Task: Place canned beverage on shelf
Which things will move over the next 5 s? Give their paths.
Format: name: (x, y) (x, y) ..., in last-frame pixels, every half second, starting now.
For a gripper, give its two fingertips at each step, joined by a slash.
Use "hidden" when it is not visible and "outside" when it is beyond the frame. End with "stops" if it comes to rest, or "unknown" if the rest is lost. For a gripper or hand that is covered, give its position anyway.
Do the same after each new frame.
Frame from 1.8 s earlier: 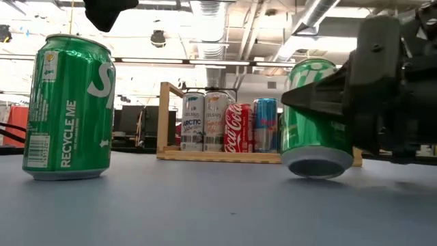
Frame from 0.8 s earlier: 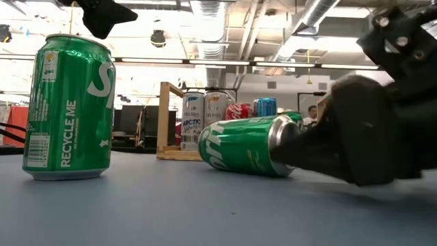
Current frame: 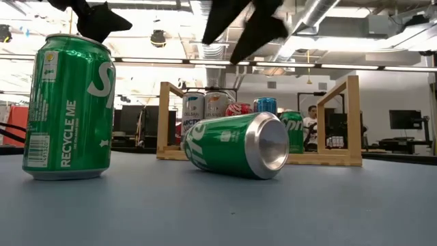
green Sprite can: (236, 146) (238, 146) (242, 146) (223, 70) (290, 100) (284, 107) (278, 113) (279, 117) (286, 119) (296, 116) (296, 115)
robot's left gripper: (131, 15)/outside (130, 18)/outside (130, 20)/outside (130, 20)/outside (134, 22)/outside (138, 22)/outside (140, 21)/outside (140, 21)/outside (138, 23)/outside stops
robot's right gripper: (210, 41)/(233, 60) (207, 138)/(231, 139) (214, 160)/(234, 154) (194, 56)/(224, 57) (263, 59)/(291, 74) (267, 82)/(293, 86) (249, 91)/(278, 92) (252, 104)/(281, 104) (254, 112)/(286, 116) (258, 154)/(295, 145) (290, 78)/(318, 70)

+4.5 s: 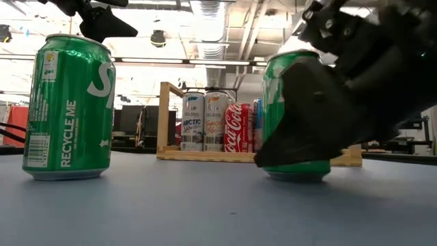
green Sprite can: (296, 116) (296, 115) (309, 114) stops
robot's left gripper: (138, 23)/outside (136, 24)/outside (132, 31)/(121, 2) (130, 34)/(119, 7) (129, 34)/(117, 5) (130, 34)/(117, 5) (130, 34)/(118, 6) (130, 34)/(118, 6) (130, 34)/(118, 5) (131, 33)/(119, 4) (129, 36)/(117, 9)
robot's right gripper: (258, 154)/(295, 145) (290, 78)/(318, 70) (295, 25)/(309, 41) (299, 39)/(308, 53) (321, 10)/(318, 38) outside/(340, 31) (310, 27)/(326, 66) (322, 15)/(346, 63) outside/(315, 20) outside/(297, 40) outside/(302, 47)

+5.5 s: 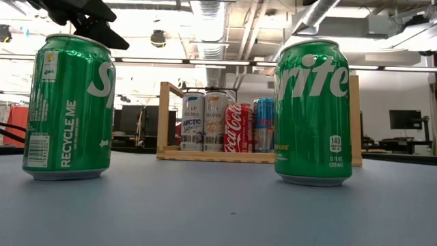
green Sprite can: (313, 113) (313, 113) (313, 113) (313, 113) (312, 114) (312, 114) (312, 114) (308, 113) (291, 109) (287, 107) (298, 78)
robot's left gripper: (129, 36)/(117, 9) (127, 39)/(115, 13) (126, 42)/(114, 16) (125, 44)/(112, 19) (125, 44)/(112, 19) (124, 44)/(110, 19) (124, 44)/(110, 19) (124, 44)/(110, 19) (124, 44)/(111, 19) (125, 44)/(111, 19) (127, 43)/(114, 21)
robot's right gripper: outside/(306, 3) outside/(300, 18) outside/(307, 18) (304, 25)/(320, 51) (306, 44)/(321, 61) (300, 64)/(319, 76) (293, 85)/(316, 93) (294, 84)/(309, 92) (306, 72)/(276, 83) (296, 66)/(266, 79) (320, 65)/(288, 69)

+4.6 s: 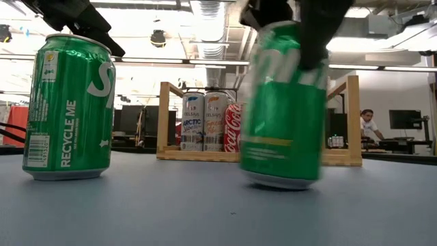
green Sprite can: (286, 107) (301, 70) (310, 64) (308, 97) (303, 113) (295, 119) (296, 126) (294, 128) stops
robot's left gripper: (125, 44)/(111, 19) (129, 41)/(119, 19) (137, 26)/(126, 2) (140, 29)/(131, 8) (143, 34)/(137, 15) (143, 33)/(136, 14) (143, 33)/(137, 14) (145, 37)/(140, 19) stops
robot's right gripper: (305, 73)/(274, 83) (320, 52)/(289, 58) (323, 51)/(301, 50) (318, 87)/(297, 83) (313, 101)/(292, 97) (306, 108)/(286, 103) (313, 122)/(292, 120) (305, 116)/(284, 115) (305, 119)/(284, 117) (305, 120)/(282, 117) (302, 118)/(278, 115)

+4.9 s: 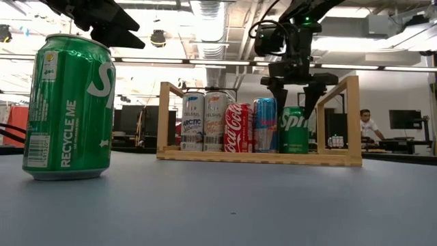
robot's left gripper: (145, 37)/(140, 20) (145, 38)/(140, 21) (146, 36)/(141, 19) (150, 30)/(143, 8) (150, 33)/(144, 11) (149, 36)/(142, 15) (148, 37)/(142, 17) (148, 37)/(142, 17) (123, 13)/outside (116, 15)/outside (116, 39)/(57, 3)
robot's right gripper: (302, 119)/(278, 116) (302, 108)/(280, 106) (306, 94)/(285, 92) (286, 77)/(282, 71) (302, 96)/(301, 95) (306, 119)/(304, 117) (300, 122)/(298, 120) (301, 106)/(299, 104) (287, 42)/(286, 50) (282, 48)/(278, 55) (295, 87)/(287, 90)

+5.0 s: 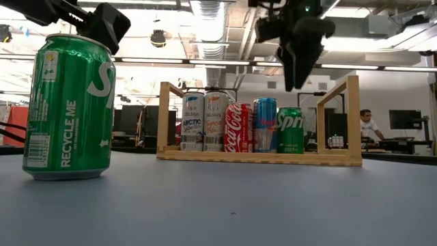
green Sprite can: (71, 108) (71, 108) (88, 109) (105, 109) (122, 110) (136, 93) (150, 75) (157, 100) (160, 113) (158, 114) (155, 115)
robot's left gripper: (116, 39)/(57, 3) (114, 62)/(60, 29) (100, 55)/(36, 22) (127, 51)/(75, 42) (152, 43)/(98, 34) outside outside (190, 51)/(143, 40) (197, 52)/(148, 39) (208, 69)/(143, 50) (175, 17)/outside
robot's right gripper: (295, 87)/(287, 90) (299, 94)/(291, 96) (298, 91)/(289, 94) (288, 51)/(277, 61) outside/(266, 12) outside/(274, 6) outside/(279, 7) outside/(279, 6) outside/(280, 6) outside/(282, 4) outside

